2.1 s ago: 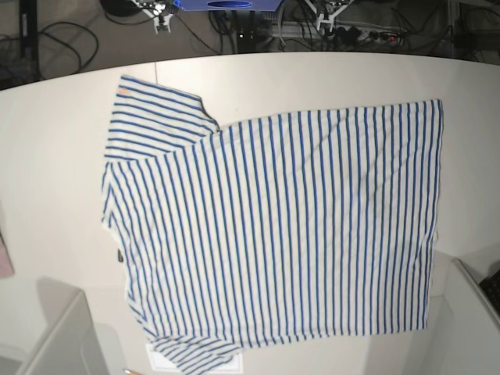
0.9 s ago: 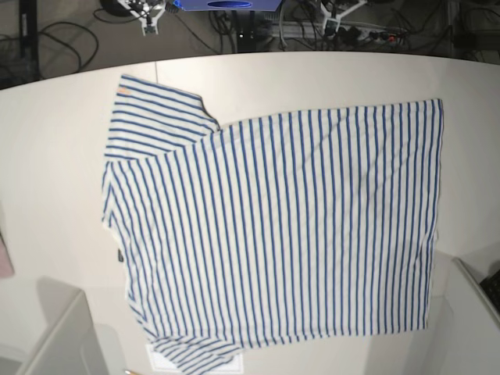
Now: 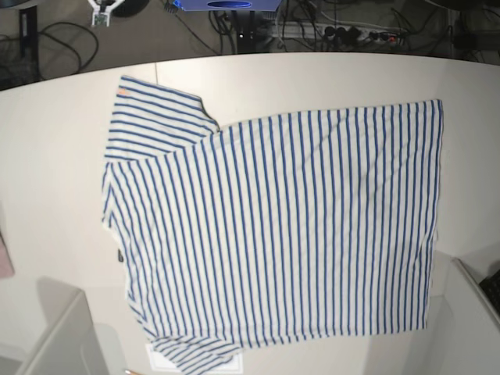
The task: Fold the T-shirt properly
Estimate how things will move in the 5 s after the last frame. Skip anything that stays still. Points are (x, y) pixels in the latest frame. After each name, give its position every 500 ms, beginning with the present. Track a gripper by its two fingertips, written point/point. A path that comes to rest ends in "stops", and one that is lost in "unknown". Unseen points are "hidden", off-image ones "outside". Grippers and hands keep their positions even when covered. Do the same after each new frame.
blue and white striped T-shirt: (268, 224) (268, 224) (268, 224) (268, 224) (268, 224) (268, 224) (268, 224) (268, 224) (268, 224) (269, 220) (271, 209)
robot's left gripper: outside (425, 41)/(425, 41) (439, 55)/(439, 55) (467, 60)/(442, 69) (482, 70)/(458, 78) (476, 68)/(455, 79) (454, 78)/(435, 89) (436, 107)/(420, 120) (426, 118)/(420, 123) (421, 106)/(420, 106) (425, 92)/(424, 92)
robot's right gripper: (111, 5)/(111, 5) (101, 74)/(101, 74) (112, 138)/(100, 131) (96, 145)/(91, 134) (122, 137)/(116, 127) (127, 133)/(123, 126) (124, 126)/(124, 126) (124, 127)/(124, 126) (125, 126)/(124, 126) (124, 122)/(123, 122) (108, 109)/(108, 108)

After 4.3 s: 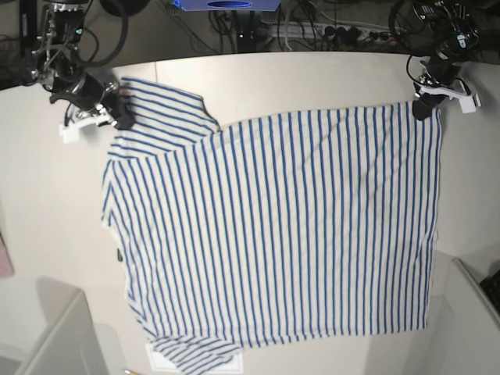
blue and white striped T-shirt: (268, 224) (270, 213) (272, 202) (274, 200) (275, 211) (276, 223) (276, 227) (277, 230) stops
robot's left gripper: (419, 115)/(419, 115) (427, 97)/(426, 97) (426, 81)/(426, 81) (430, 103)/(430, 103) (427, 127)/(427, 127) (430, 142)/(429, 143) (427, 152)/(426, 152) (432, 163)/(432, 163) (435, 172)/(434, 173) (435, 182)/(435, 182) (435, 184)/(434, 184)
robot's right gripper: (124, 127)/(124, 127) (115, 117)/(115, 116) (106, 105)/(106, 105) (110, 138)/(109, 138) (106, 171)/(106, 171) (111, 186)/(111, 186) (117, 208)/(117, 208) (119, 211)/(119, 211) (120, 218)/(120, 218) (115, 222)/(115, 221) (128, 230)/(127, 230)

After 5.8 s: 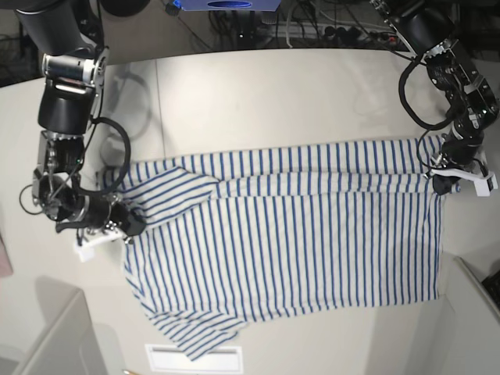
blue and white striped T-shirt: (277, 234) (277, 234) (277, 234) (277, 234) (277, 234) (277, 234) (277, 234) (277, 234) (277, 234) (275, 240) (274, 243)
robot's left gripper: (438, 193)/(437, 193) (436, 194)/(436, 195) (440, 193)/(433, 198) (464, 208)/(441, 225) (472, 141)/(461, 160) (455, 124)/(449, 146) (451, 138)/(444, 161) (447, 140)/(443, 152) (443, 142)/(443, 143) (459, 166)/(458, 167) (484, 188)/(484, 189)
robot's right gripper: (138, 233)/(137, 232) (131, 236)/(130, 235) (131, 241)/(123, 231) (78, 237)/(72, 227) (86, 190)/(80, 170) (105, 172)/(102, 150) (107, 184)/(105, 161) (106, 191)/(105, 169) (105, 181)/(105, 179) (88, 187)/(88, 185) (76, 213)/(76, 210)

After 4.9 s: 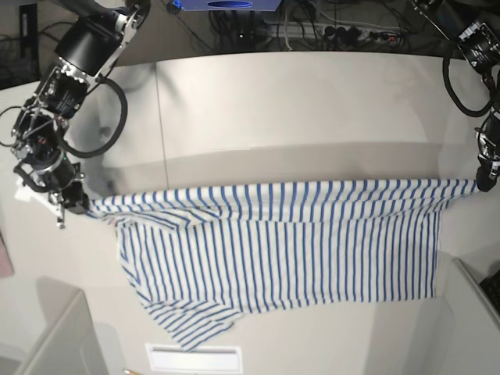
blue and white striped T-shirt: (273, 248) (273, 217) (263, 190) (256, 175) (253, 162) (252, 156) stops
robot's left gripper: (485, 189)/(484, 190) (476, 148)/(476, 149) (460, 122)/(460, 123) (454, 98)/(453, 98) (452, 85)/(451, 86) (457, 80)/(448, 90) (496, 91)/(482, 111) (459, 165)/(459, 165) (457, 166)/(456, 166) (474, 156)/(474, 156) (473, 149)/(473, 149)
robot's right gripper: (74, 209)/(74, 207) (90, 163)/(90, 161) (75, 123)/(75, 121) (70, 101)/(70, 99) (64, 93)/(64, 91) (72, 93)/(72, 87) (35, 125)/(35, 106) (87, 232)/(76, 216) (111, 264)/(90, 250) (127, 259)/(105, 248) (135, 256)/(116, 251)

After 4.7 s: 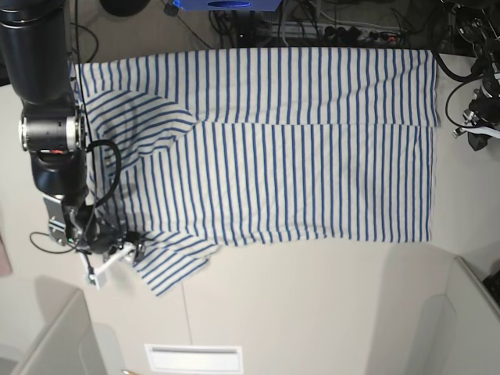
blue and white striped T-shirt: (252, 152) (252, 152) (252, 152) (252, 152) (252, 152) (252, 152) (252, 152) (252, 152) (252, 152) (252, 150) (251, 140)
robot's left gripper: (473, 149)/(473, 149) (484, 156)/(477, 161) (498, 202)/(474, 218) (459, 240)/(433, 250) (437, 237)/(412, 247) (421, 239)/(413, 242) (408, 238)/(407, 238) (423, 244)/(422, 244) (441, 237)/(439, 238) (446, 225)/(445, 225) (454, 200)/(452, 200)
robot's right gripper: (137, 257)/(113, 250) (132, 254)/(119, 251) (128, 251)/(127, 251) (127, 250)/(126, 250) (127, 251)/(126, 251) (127, 251)/(126, 251) (131, 256)/(130, 256) (126, 262)/(125, 262) (113, 262)/(112, 261) (108, 263)/(107, 263) (111, 256)/(110, 256)

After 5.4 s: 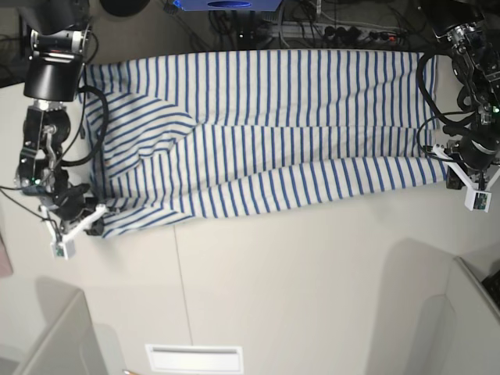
blue and white striped T-shirt: (251, 133) (250, 125) (249, 118) (250, 115) (251, 112) (252, 111) (253, 111) (254, 111) (254, 111) (252, 134) (250, 151)
robot's left gripper: (450, 186)/(448, 186) (447, 168)/(445, 168) (453, 149)/(451, 149) (449, 134)/(447, 134) (447, 116)/(445, 115) (445, 110)/(444, 110) (446, 111)/(444, 111) (459, 120)/(436, 113) (431, 117)/(431, 117) (401, 121)/(400, 121) (403, 160)/(403, 160)
robot's right gripper: (97, 241)/(97, 241) (93, 217)/(92, 217) (87, 207)/(87, 207) (75, 189)/(74, 189) (78, 159)/(77, 158) (87, 141)/(86, 141) (89, 126)/(88, 126) (97, 125)/(80, 122) (95, 147)/(95, 147) (93, 153)/(93, 153) (83, 191)/(83, 191)

